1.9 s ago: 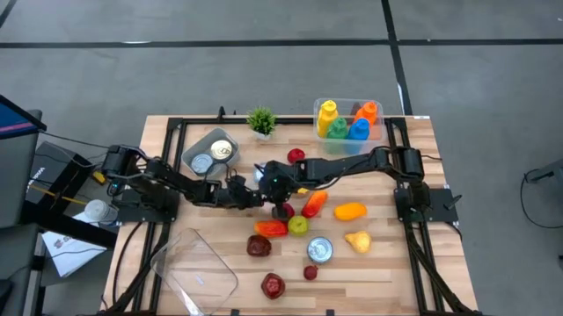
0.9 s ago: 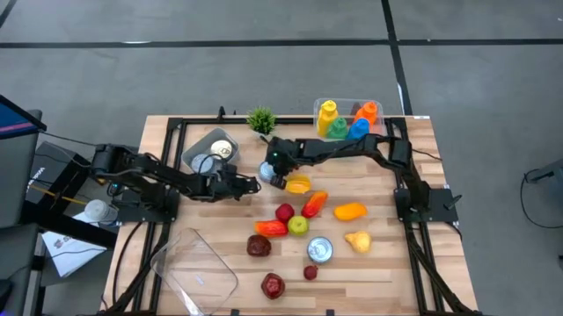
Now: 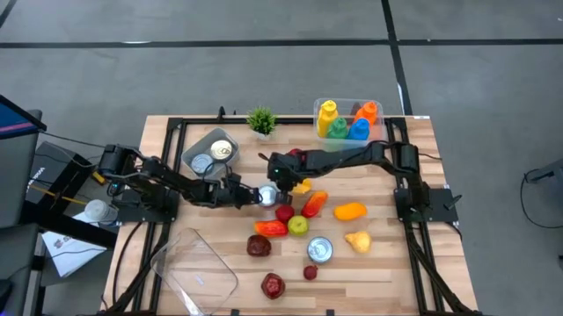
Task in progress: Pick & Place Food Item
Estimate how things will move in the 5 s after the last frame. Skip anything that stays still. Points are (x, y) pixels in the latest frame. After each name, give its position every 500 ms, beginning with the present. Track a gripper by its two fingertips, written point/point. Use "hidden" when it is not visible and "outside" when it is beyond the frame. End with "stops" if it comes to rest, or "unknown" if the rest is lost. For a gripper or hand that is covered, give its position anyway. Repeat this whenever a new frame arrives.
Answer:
can with pink-red label: (268, 195) (266, 195) (264, 198) (262, 212) (261, 216) (265, 220) (261, 222) (254, 226) (258, 224) (262, 221) (265, 212)
red-orange pepper: (271, 228) (271, 228) (271, 229) (270, 231) (270, 232) (274, 238) stops
dark maroon fruit: (259, 246) (259, 246) (258, 247) (257, 253) stops
crimson round fruit: (284, 212) (284, 212) (284, 212) (286, 212) (294, 214) (305, 211) stops
yellow starfruit: (299, 184) (305, 185) (310, 185) (312, 184) hidden (312, 182) stops
robot's left gripper: (255, 196)/(255, 196) (255, 196)/(255, 196) (255, 196)/(255, 196) (259, 192)/(259, 192) (247, 205)/(247, 205) (255, 221)/(255, 221) (263, 205)/(263, 205) (243, 202)/(243, 202) (240, 233)/(240, 233) (251, 228)/(251, 228) (258, 223)/(258, 223)
robot's right gripper: (278, 185)/(278, 185) (277, 193)/(277, 193) (267, 189)/(267, 189) (261, 201)/(261, 201) (273, 208)/(273, 208) (276, 215)/(276, 215) (268, 212)/(268, 212) (266, 209)/(266, 209) (266, 215)/(266, 215) (274, 221)/(274, 221) (274, 212)/(274, 212)

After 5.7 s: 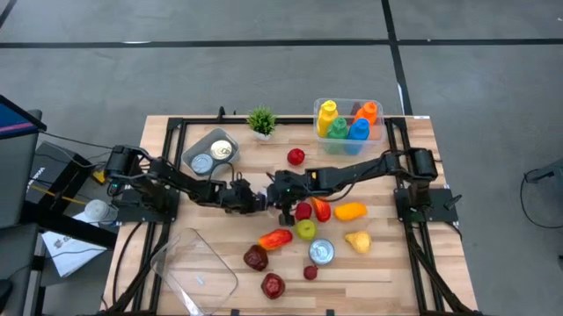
can with pink-red label: (268, 200) (264, 194) (259, 189) (260, 190) (262, 190) (262, 190) hidden hidden hidden hidden hidden
robot's left gripper: (262, 206)/(262, 206) (251, 200)/(251, 200) (263, 171)/(264, 183) (270, 184)/(265, 200) (270, 188)/(265, 202) (268, 186)/(268, 193) (225, 148)/(231, 154) (204, 148)/(209, 153) (201, 148)/(209, 154) (199, 156)/(210, 164) (202, 158)/(214, 166)
robot's right gripper: (267, 204)/(267, 204) (285, 183)/(285, 183) (314, 189)/(315, 178) (325, 200)/(325, 184) (325, 207)/(326, 191) (326, 205)/(328, 189) (328, 201)/(331, 185) stops

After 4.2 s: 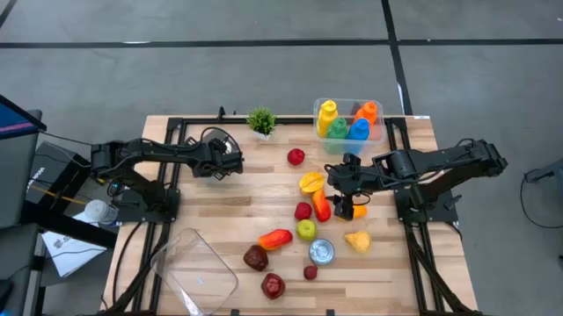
can with blue label: (321, 251) (321, 251) (321, 251) (319, 253) (319, 253) (322, 241) (322, 226) stops
robot's left gripper: (200, 149)/(209, 157) (199, 154)/(210, 162) (215, 157)/(227, 163) (224, 141)/(234, 146) (225, 142)/(235, 147) (226, 143)/(235, 148) (243, 155)/(249, 163) (294, 196)/(294, 209) (302, 199)/(302, 212) (311, 202)/(307, 216) (299, 193)/(297, 207)
robot's right gripper: (326, 197)/(329, 182) (328, 198)/(331, 182) (334, 213)/(336, 198) (329, 241)/(333, 229) (326, 242)/(326, 241) (329, 228)/(329, 228) (325, 215)/(325, 215) (323, 213)/(323, 213) (316, 203)/(316, 203) (345, 197)/(345, 197) (333, 236)/(333, 236)

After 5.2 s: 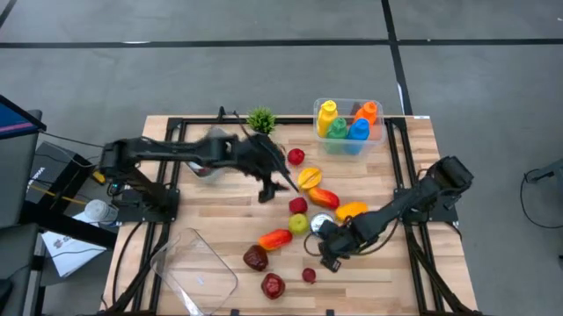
can with blue label: (322, 225) (313, 205) (311, 197) (302, 192) (286, 185) (282, 183) (281, 183) (279, 185) (274, 195) stops
red-orange pepper: (324, 198) (325, 190) hidden (329, 184) hidden hidden (328, 184) stops
crimson round fruit: (298, 205) (292, 203) (285, 189) (286, 174) (281, 164) stops
robot's left gripper: (291, 174)/(291, 188) (256, 165)/(257, 179) (256, 171)/(259, 182) (259, 170)/(262, 180) (259, 170)/(262, 181) (277, 182)/(277, 194) (278, 189)/(276, 197) (272, 198)/(271, 198) (267, 196)/(267, 196) (273, 184)/(272, 187) (278, 184)/(272, 199)
robot's right gripper: (333, 248)/(333, 248) (312, 220)/(312, 220) (298, 201)/(298, 201) (325, 208)/(325, 208) (280, 204)/(280, 204) (314, 197)/(314, 197) (321, 202)/(321, 202) stops

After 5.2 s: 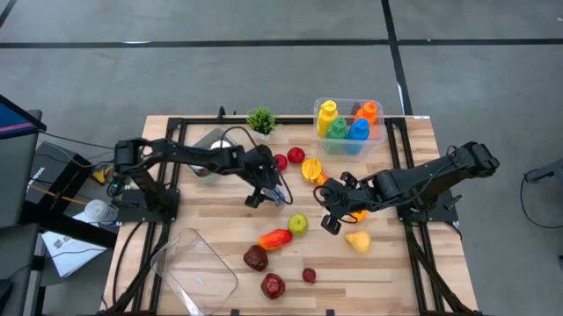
can with blue label: (274, 194) (275, 193) (249, 157) (217, 140) stops
robot's left gripper: (281, 186)/(275, 200) (277, 188)/(275, 195) (239, 135)/(245, 138) (210, 139)/(214, 136) (217, 143)/(222, 141) (216, 139)/(228, 135) (203, 134)/(216, 131) (218, 136)/(220, 136) (213, 150)/(213, 150) (219, 134)/(219, 134) (211, 136)/(211, 136)

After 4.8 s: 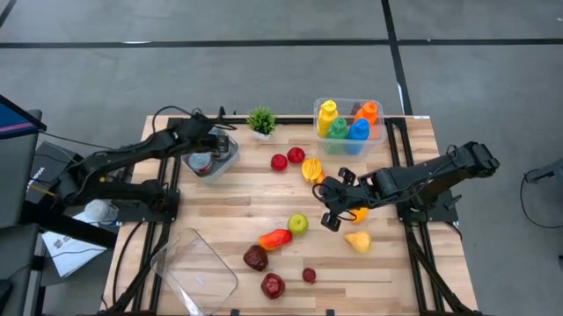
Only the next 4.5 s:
robot's left gripper: (218, 140)/(218, 140) (208, 138)/(208, 138) (218, 132)/(218, 132) (210, 144)/(210, 144) (219, 130)/(219, 130) (203, 133)/(203, 133) (220, 141)/(220, 141) (217, 125)/(217, 125) (214, 142)/(214, 142) (234, 156)/(234, 156)

